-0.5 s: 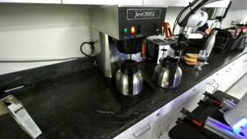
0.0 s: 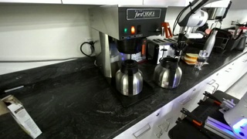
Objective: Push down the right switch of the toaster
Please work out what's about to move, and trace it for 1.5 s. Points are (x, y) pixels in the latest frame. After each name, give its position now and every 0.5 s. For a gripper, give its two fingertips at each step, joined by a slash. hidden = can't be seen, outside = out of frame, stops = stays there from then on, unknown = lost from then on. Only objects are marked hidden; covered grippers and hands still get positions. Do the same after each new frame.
black robot gripper: (176, 55)/(178, 55) (175, 49)/(176, 49) (174, 37)/(175, 38) (173, 37)/(175, 38)

